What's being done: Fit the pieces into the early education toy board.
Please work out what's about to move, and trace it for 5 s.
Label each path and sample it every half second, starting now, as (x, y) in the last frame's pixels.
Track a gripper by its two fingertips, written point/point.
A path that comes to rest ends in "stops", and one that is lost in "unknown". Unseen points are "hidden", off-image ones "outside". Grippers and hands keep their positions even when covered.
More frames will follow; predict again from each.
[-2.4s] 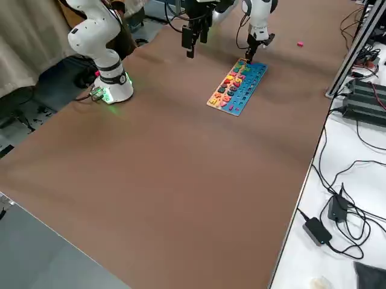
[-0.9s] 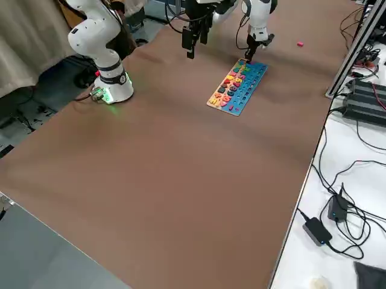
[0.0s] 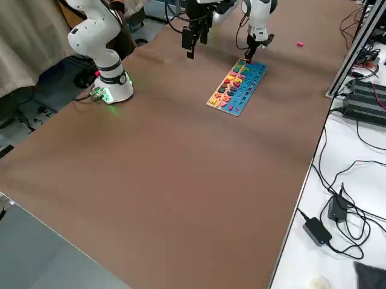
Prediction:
right gripper: (248, 63)/(249, 60) (248, 63)/(249, 60) (248, 63)/(249, 60) (249, 62)/(250, 59) (255, 57)/(257, 54) (262, 52)/(263, 49) (275, 46)/(277, 42) (290, 40)/(292, 36) (306, 34)/(308, 30) (306, 37)/(308, 32) (303, 42)/(305, 37)

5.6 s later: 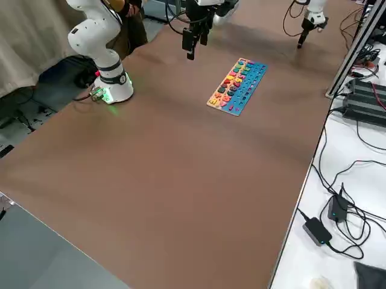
small pink block: (300, 44) (300, 44) (300, 44) (300, 44) (300, 44) (300, 44) (298, 43) (294, 43) (287, 44) (264, 51) (251, 55)
right gripper: (299, 48)/(301, 43) (299, 48)/(301, 43) (300, 47)/(301, 43) (300, 46)/(301, 43) (300, 46)/(301, 43) (300, 46)/(301, 43) (297, 45)/(298, 42) (294, 45)/(295, 42) (287, 45)/(288, 42) (264, 53)/(265, 50) (251, 57)/(252, 53)

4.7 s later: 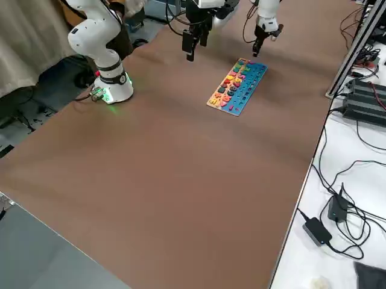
small pink block: (255, 54) (248, 55) (245, 56) (244, 56) (244, 57) stops
right gripper: (255, 56)/(256, 53) (248, 57)/(249, 54) (245, 58)/(246, 55) (244, 58)/(246, 55) (244, 59)/(245, 56) stops

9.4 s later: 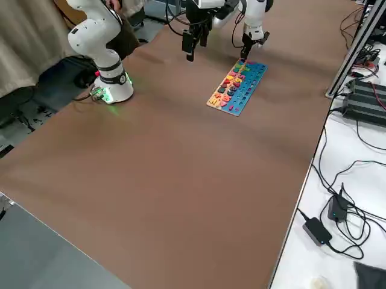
right gripper: (243, 61)/(244, 58) (243, 61)/(244, 58) (242, 61)/(244, 58) (242, 62)/(243, 58) (242, 62)/(243, 58) (248, 55)/(250, 51) (254, 48)/(256, 44) (259, 43)/(261, 39) outside outside outside

